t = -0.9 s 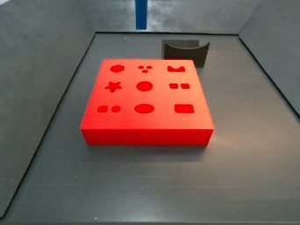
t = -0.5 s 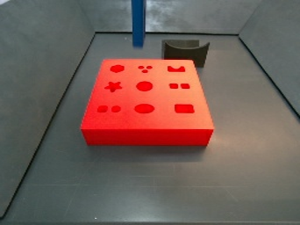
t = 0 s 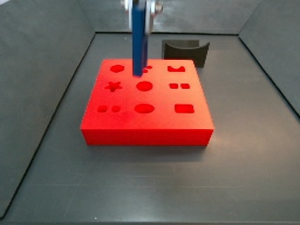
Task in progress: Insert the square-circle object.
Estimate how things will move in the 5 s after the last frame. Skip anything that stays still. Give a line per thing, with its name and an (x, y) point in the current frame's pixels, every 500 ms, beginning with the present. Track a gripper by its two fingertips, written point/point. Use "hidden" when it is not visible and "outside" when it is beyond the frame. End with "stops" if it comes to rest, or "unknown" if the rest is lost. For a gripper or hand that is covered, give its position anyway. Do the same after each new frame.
blue two-pronged square-circle peg: (140, 40) (131, 63) (131, 61) (130, 60) (123, 64) (118, 72) (109, 78) (104, 82) (105, 86) (109, 91) (106, 99)
gripper: (153, 32)/(129, 29) (141, 61)/(123, 55) (138, 59)/(126, 50) (134, 57)/(129, 47) (119, 64)/(120, 52) (115, 73)/(118, 61) (107, 77)/(111, 65) (99, 84)/(104, 71) (99, 86)/(104, 73) (107, 93)/(111, 80) (101, 102)/(105, 90)

